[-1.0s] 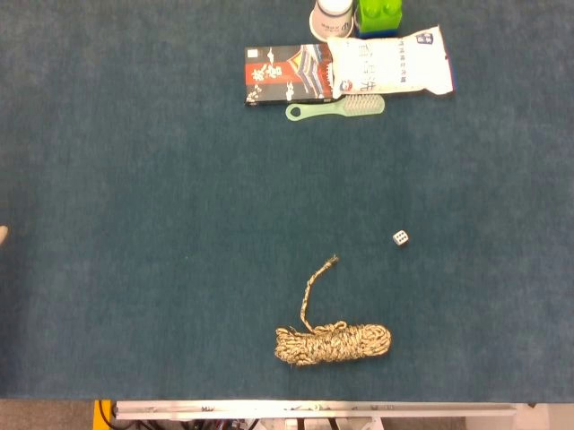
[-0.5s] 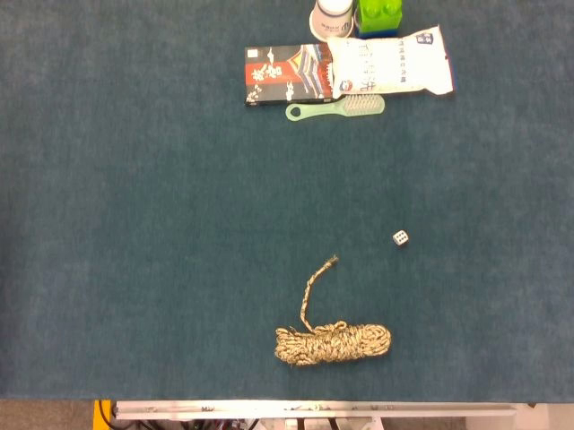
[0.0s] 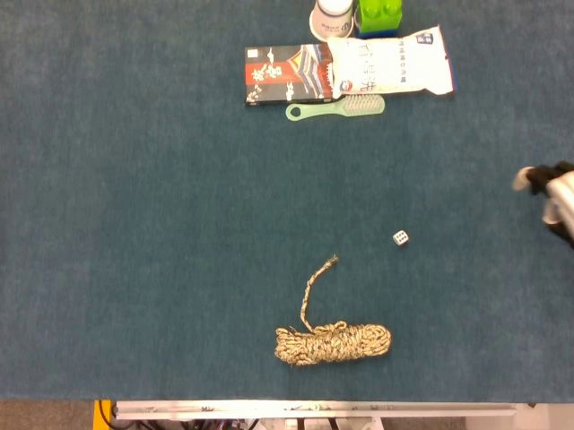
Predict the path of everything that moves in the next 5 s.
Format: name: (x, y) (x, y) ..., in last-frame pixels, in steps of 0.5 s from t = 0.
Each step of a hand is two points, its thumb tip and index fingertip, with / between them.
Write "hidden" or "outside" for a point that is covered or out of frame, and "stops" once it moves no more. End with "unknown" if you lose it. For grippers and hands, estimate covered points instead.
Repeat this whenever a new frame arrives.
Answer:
small white die: (401, 237) (401, 237) (401, 237) (401, 237) (401, 237) (401, 237) (401, 237) (405, 240) (413, 249) stops
right robot hand: (548, 219)/(518, 187) (481, 226)/(452, 206) (444, 239)/(418, 224) (432, 243)/(408, 230) (422, 238)/(399, 225) (414, 236)/(392, 225) (413, 240)/(393, 230) (419, 247)/(399, 236) (432, 259)/(413, 246) (444, 257)/(422, 243) (462, 249)/(434, 228)

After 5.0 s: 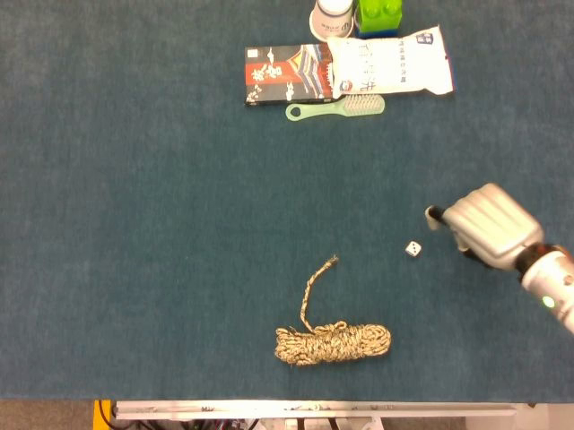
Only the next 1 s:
right robot hand: (462, 249)/(434, 228) (572, 206)/(558, 180) outside

